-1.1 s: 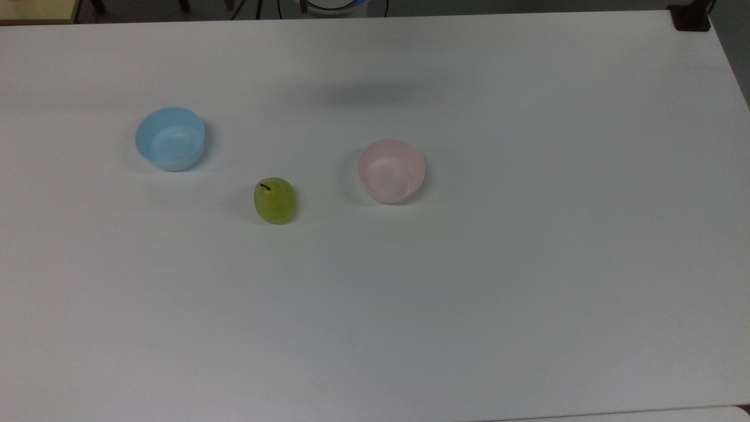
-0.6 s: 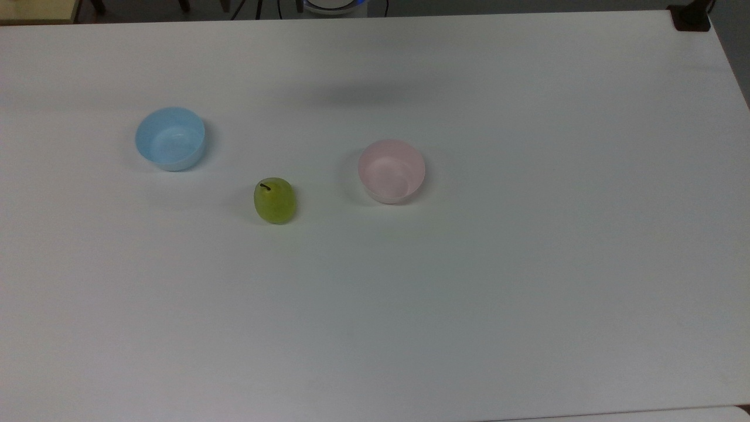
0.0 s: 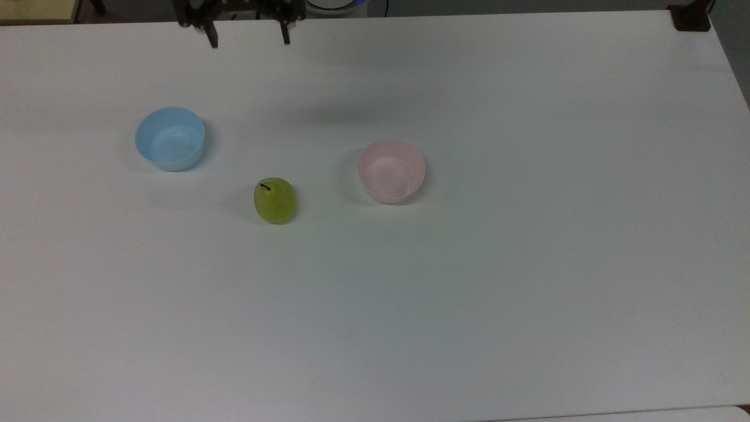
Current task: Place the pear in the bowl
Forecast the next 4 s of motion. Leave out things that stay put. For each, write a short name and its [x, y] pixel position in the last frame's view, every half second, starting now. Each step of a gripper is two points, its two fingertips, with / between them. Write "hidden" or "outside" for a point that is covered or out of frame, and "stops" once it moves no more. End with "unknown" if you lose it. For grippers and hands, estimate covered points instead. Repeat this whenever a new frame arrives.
green pear: [275, 200] [275, 200] [275, 200] [275, 200] [273, 197] [308, 180] [377, 167] [393, 174] [396, 168]
robot gripper: [214, 47]/[287, 43] [209, 138]/[274, 136] [234, 191]/[289, 187] [249, 199]/[294, 196] [253, 197]/[289, 194] [287, 180]/[325, 177] [358, 165]/[396, 162] [375, 172]/[415, 168] [344, 130]/[405, 127]

